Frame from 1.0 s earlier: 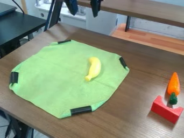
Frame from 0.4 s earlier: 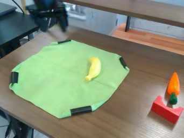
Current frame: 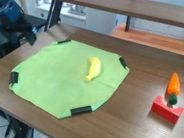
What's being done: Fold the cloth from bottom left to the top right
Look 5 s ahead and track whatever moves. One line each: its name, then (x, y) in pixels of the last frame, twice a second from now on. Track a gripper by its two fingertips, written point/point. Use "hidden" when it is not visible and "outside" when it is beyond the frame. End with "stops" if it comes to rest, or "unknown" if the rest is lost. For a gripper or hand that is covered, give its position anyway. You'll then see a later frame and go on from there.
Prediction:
black robot gripper: (14, 46)/(32, 45) (3, 65)/(21, 63) (1, 73)/(20, 69) (4, 76)/(18, 73) (6, 79)/(16, 77) (9, 81)/(14, 81) (7, 77)/(13, 76) (5, 71)/(13, 69) (3, 69)/(13, 67) (4, 73)/(14, 71) (4, 76)/(15, 75)

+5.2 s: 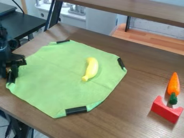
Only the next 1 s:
green cloth with black taped corners: (63, 78) (71, 76) (80, 74)
black robot gripper: (4, 78)/(16, 77) (36, 66)/(44, 65) (68, 53)/(72, 54)

